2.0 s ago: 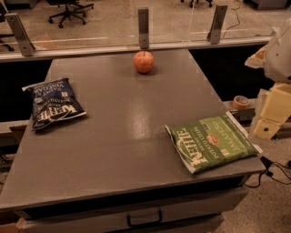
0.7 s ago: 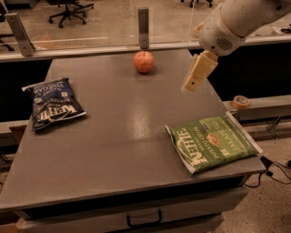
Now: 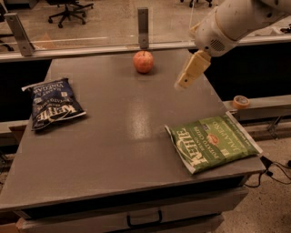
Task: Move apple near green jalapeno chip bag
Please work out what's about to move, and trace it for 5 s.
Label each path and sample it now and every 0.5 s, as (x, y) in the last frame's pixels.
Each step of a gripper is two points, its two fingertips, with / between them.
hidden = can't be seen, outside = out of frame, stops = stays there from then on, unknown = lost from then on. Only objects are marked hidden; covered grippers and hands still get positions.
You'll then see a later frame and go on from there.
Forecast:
red apple: (144, 62) (144, 62) (144, 62) (144, 62) (144, 62) (144, 61) (145, 59) (149, 51) (150, 53) (151, 56) (154, 58)
robot gripper: (177, 88)/(190, 34) (157, 76)/(176, 31) (141, 68)/(162, 35) (131, 66)/(149, 42) (129, 67)/(140, 50) (133, 66)/(141, 53) (137, 63)/(141, 53) (141, 55)/(145, 45) (142, 58)/(145, 47) (143, 61)/(147, 49) (146, 65)/(151, 52)

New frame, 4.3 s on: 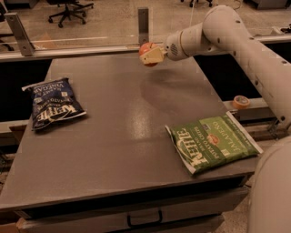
red apple: (150, 55) (153, 58) (156, 60) (163, 64) (177, 73) (187, 83) (191, 86) (189, 92) (190, 99) (190, 102) (191, 106)
robot gripper: (142, 60)/(145, 49) (145, 64)/(149, 51) (149, 67)/(153, 53) (155, 73)/(160, 56) (170, 82)/(176, 65) (182, 93)/(185, 73) (186, 96)/(188, 76) (186, 102)/(187, 82) (188, 110)/(187, 89) (189, 113)/(187, 91) (190, 118)/(187, 94)

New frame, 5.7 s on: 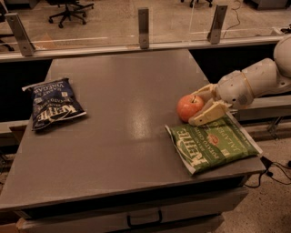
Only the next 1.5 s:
robot gripper: (191, 122)/(189, 96) (204, 121)/(196, 81) (227, 90)/(222, 35) (243, 62)/(243, 1)

